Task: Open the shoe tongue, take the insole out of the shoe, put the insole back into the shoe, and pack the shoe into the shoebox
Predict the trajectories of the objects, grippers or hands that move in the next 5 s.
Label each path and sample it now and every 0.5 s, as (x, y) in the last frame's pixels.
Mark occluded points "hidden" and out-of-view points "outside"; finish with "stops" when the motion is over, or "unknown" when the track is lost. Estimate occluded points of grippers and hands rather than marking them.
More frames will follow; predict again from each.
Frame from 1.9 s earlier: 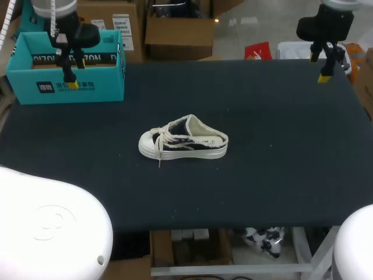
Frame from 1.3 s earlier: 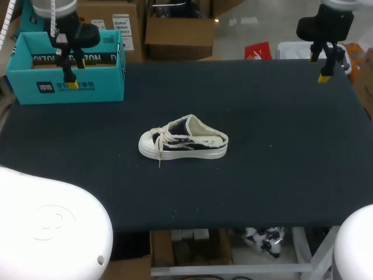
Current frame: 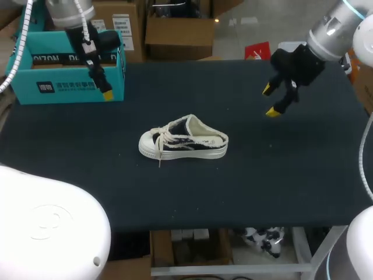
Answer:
robot's left gripper: (104, 88) (104, 88) (118, 92) (130, 96) (140, 99) (155, 117) (154, 119) (159, 118) (162, 117) (165, 117) (173, 118)
robot's right gripper: (270, 101) (270, 103) (260, 113) (243, 131) (232, 143) (224, 147) (220, 146) (215, 144) (215, 145) (211, 144) (211, 145)

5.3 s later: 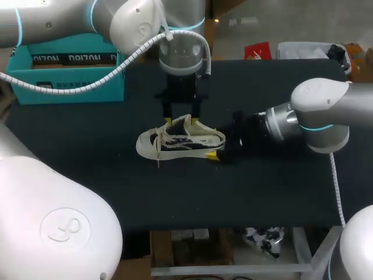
robot's left gripper: (180, 119) (183, 121) (176, 120) (154, 120) (147, 126) (150, 112) (167, 111) (172, 110) (176, 111) (179, 112) (185, 116)

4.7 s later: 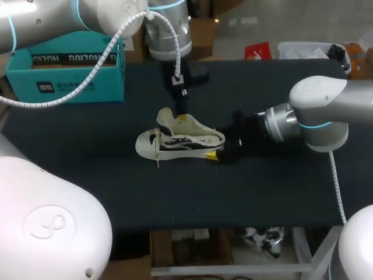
robot's left gripper: (183, 115) (188, 119) (184, 138) (183, 143) (184, 148) (185, 149) (186, 150) (186, 148) (187, 144) (187, 138) (188, 137)

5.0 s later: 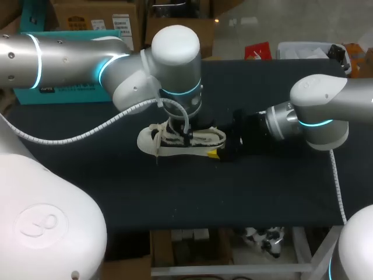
blue and white insole: (185, 140) (186, 139) (191, 134) (196, 126) (201, 118) (203, 111) (170, 108) (132, 119) (114, 128) (112, 130) (110, 132)
robot's left gripper: (188, 137) (191, 133) (193, 130) (198, 121) (200, 109) (201, 102) (167, 98) (128, 110) (110, 119) (105, 124) (104, 125)
robot's right gripper: (212, 143) (212, 144) (212, 145) (211, 145) (215, 144) (226, 134) (219, 116) (204, 115) (196, 120) (193, 122) (192, 124)

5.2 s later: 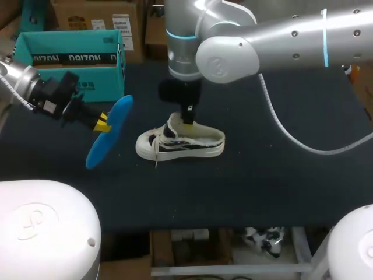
black and white canvas shoe: (180, 141) (181, 134) (185, 132) (186, 130) (190, 131) (195, 133) stops
blue and white insole: (109, 132) (126, 111) (143, 92) (148, 88) (154, 93) (160, 97) (168, 102) (177, 107) (186, 112) (192, 111) (192, 108)
robot's left gripper: (106, 124) (123, 103) (142, 83) (145, 79) (148, 84) (154, 90) (161, 90) (174, 99) (183, 103) (189, 102) (189, 100)
robot's right gripper: (191, 124) (193, 120) (197, 123) (198, 124) (206, 125) (212, 126) (214, 126) (230, 127) (245, 135) (240, 137) (242, 133)

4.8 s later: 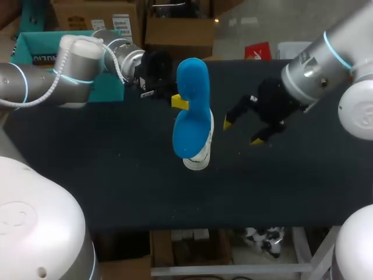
blue and white insole: (192, 110) (194, 106) (198, 116) (203, 127) (206, 134) (209, 136) (210, 140) (211, 141) (211, 142) (210, 142) (206, 141)
robot's left gripper: (188, 100) (190, 97) (193, 107) (204, 120) (203, 126) (206, 129) (208, 133) (206, 133) (198, 128) (176, 114) (176, 106)
robot's right gripper: (242, 133) (242, 131) (244, 135) (233, 136) (226, 137) (221, 141) (220, 142) (220, 141) (221, 141) (219, 141) (213, 140)

